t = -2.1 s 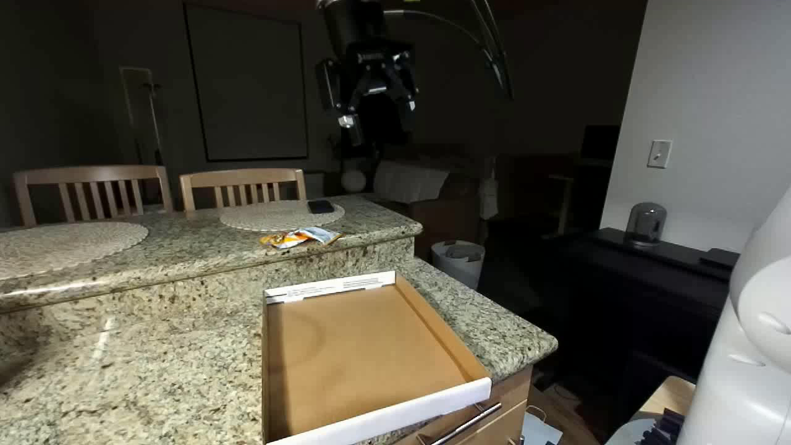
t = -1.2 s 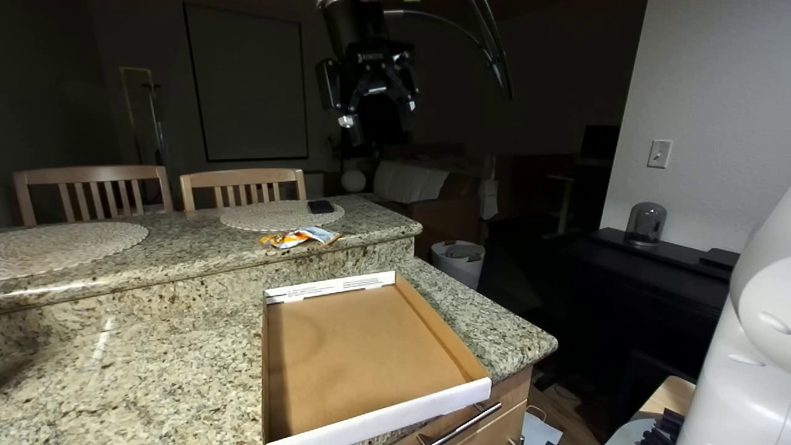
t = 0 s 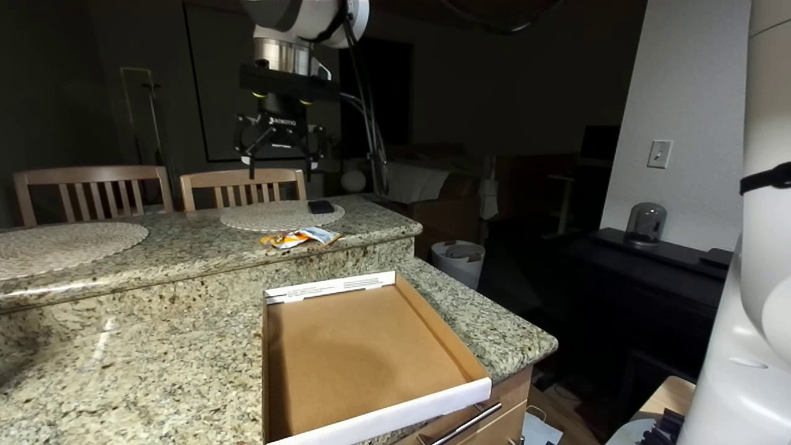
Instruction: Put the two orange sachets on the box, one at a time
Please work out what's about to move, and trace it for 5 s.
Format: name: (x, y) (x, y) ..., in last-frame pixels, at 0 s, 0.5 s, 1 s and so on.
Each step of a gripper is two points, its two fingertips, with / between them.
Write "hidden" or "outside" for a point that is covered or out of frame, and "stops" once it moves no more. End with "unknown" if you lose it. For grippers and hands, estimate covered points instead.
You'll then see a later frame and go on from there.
gripper: (307, 180)/(256, 178) (310, 199)/(262, 199) (332, 227)/(291, 231) (347, 238)/(310, 247) (347, 234)/(313, 245) (343, 237)/(319, 245) (334, 241)/(327, 243) (330, 240)/(328, 241) (336, 238)/(319, 245) (344, 233)/(315, 244) (338, 234)/(322, 240)

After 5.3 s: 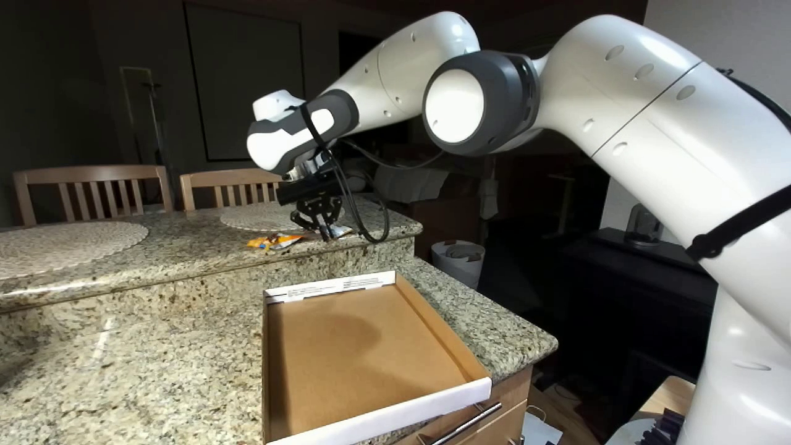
orange and white sachet: (332, 231) (332, 231) (330, 236) (323, 254) (318, 311) stops
gripper: (333, 236)/(327, 239) (329, 236)/(328, 237) (322, 227)/(320, 228) (324, 228)/(322, 228) (329, 236)/(328, 236) (343, 241)/(335, 239) (340, 246)/(315, 232) (328, 219)/(292, 197) (324, 216)/(288, 195) (312, 220)/(273, 207) (295, 240)/(257, 228)

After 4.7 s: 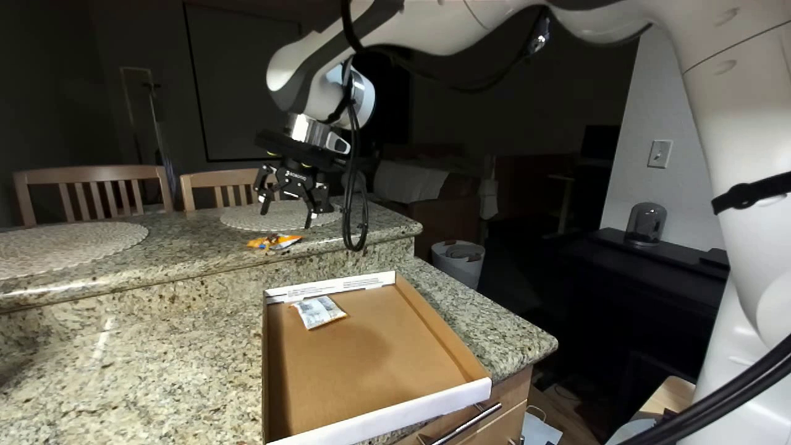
gripper: (306, 227)/(267, 215) (291, 245)/(254, 233) (283, 253)/(245, 244) (275, 253)/(248, 247) (267, 259)/(259, 257) (265, 252)/(262, 251) (252, 217)/(249, 216) (265, 227)/(248, 222) (283, 250)/(249, 241) (283, 255)/(260, 248) (274, 251)/(266, 248)

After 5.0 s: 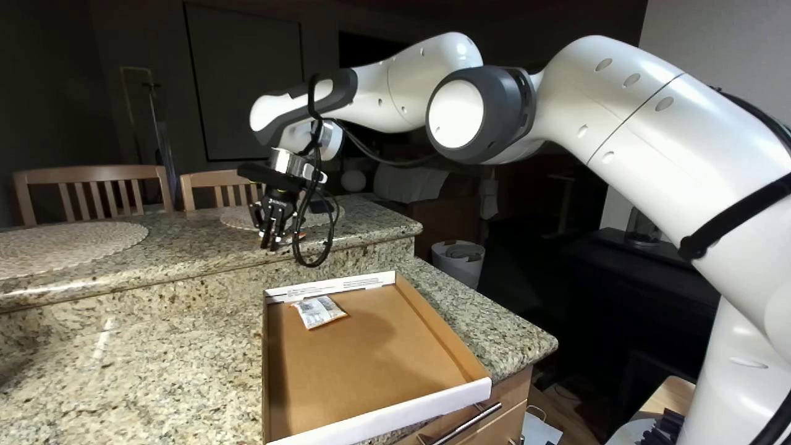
orange and white sachet: (282, 236) (284, 236) (284, 236) (284, 236) (284, 236) (284, 236) (282, 241) (285, 276) (289, 283) stops
gripper: (274, 251)/(266, 248) (272, 249)/(269, 248) (260, 219)/(257, 218) (261, 196)/(256, 192) (281, 210)/(266, 196) (290, 232)/(267, 211) (284, 239)/(261, 218) (305, 263)/(283, 243) (344, 266)/(327, 245) (327, 268)/(306, 246) (318, 280)/(295, 259)

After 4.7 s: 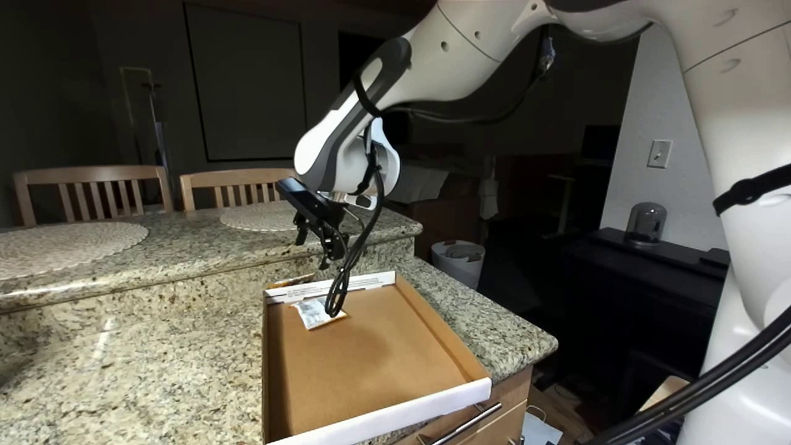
orange and white sachet: (289, 283) (289, 282) (289, 282) (289, 282) (289, 284) (290, 291) (323, 311) (345, 325) (353, 331) (361, 336) (361, 336)
gripper: (323, 268)/(300, 246) (316, 286)/(293, 266) (315, 285)/(303, 274) (306, 279)/(306, 279) (303, 278)/(303, 277) (309, 280)/(308, 280) (341, 296)/(339, 294) (385, 318)/(374, 301) (436, 295)/(406, 269) (426, 295)/(382, 274) (450, 263)/(393, 262)

